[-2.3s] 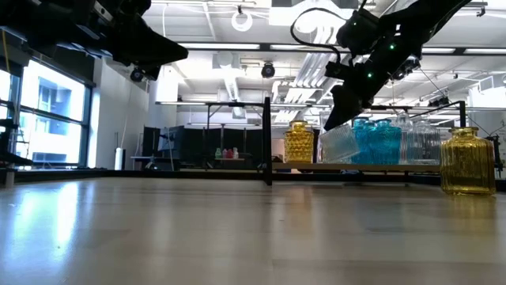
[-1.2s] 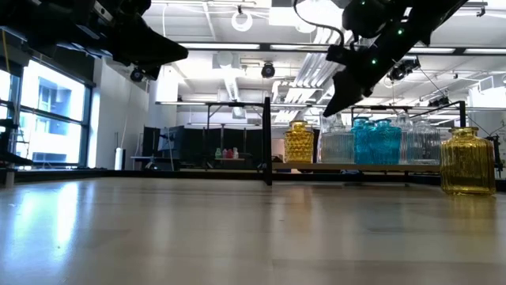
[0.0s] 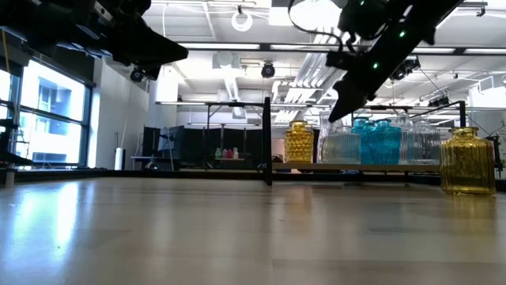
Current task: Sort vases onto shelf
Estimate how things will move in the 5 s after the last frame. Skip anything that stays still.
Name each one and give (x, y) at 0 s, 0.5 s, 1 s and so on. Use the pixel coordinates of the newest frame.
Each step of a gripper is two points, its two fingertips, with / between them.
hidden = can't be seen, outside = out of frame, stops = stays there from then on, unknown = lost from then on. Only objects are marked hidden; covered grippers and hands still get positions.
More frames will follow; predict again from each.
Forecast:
yellow ribbed glass vase: (467, 162) (467, 162) (467, 162) (467, 162) (467, 162) (440, 162) (422, 161) (403, 161) (391, 161) (389, 161) (383, 162)
robot's right gripper: (330, 121)/(330, 121) (371, 103)/(371, 103) (477, 103)/(475, 109) outside (478, 132)/(502, 132) (434, 144)/(457, 140) (404, 134)/(427, 132) (383, 139)/(393, 138) (378, 143)/(399, 141) (365, 135)/(388, 135) (365, 140)/(380, 139)

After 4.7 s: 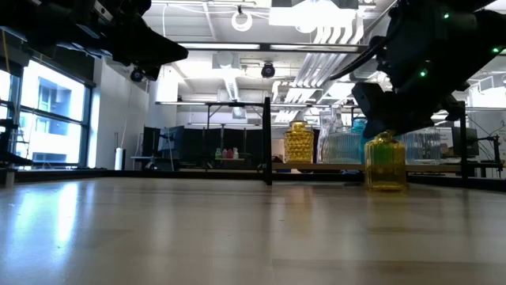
yellow ribbed glass vase: (385, 162) (382, 162) (349, 155) (317, 132) (309, 136) (308, 141) stops
robot's left gripper: (188, 54)/(188, 54) (188, 54)/(188, 54) (188, 53)/(188, 53) (188, 54)/(188, 54) (188, 54)/(188, 54) (188, 54)/(188, 54) (188, 54)/(188, 54) (188, 54)/(188, 54) (187, 54)/(187, 54) (182, 40)/(182, 40) (167, 59)/(167, 59)
robot's right gripper: (365, 136)/(380, 137) (357, 141)/(375, 141) (332, 131)/(341, 132) (297, 106)/(305, 106) (296, 121)/(305, 121) (293, 123)/(308, 122) (294, 86)/(307, 85) (318, 115)/(319, 114) (310, 138)/(310, 138) (310, 127)/(310, 127) (335, 100)/(335, 100)

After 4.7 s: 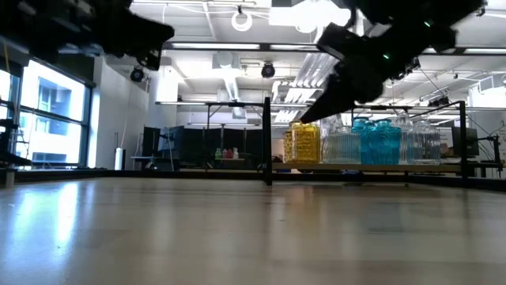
robot's left gripper: (175, 32)/(175, 32) (164, 59)/(164, 59) (152, 63)/(152, 63) (137, 67)/(137, 67) stops
robot's right gripper: (302, 122)/(302, 122) (357, 87)/(357, 87) (385, 73)/(385, 73) (389, 76)/(389, 76) (384, 83)/(384, 83) stops

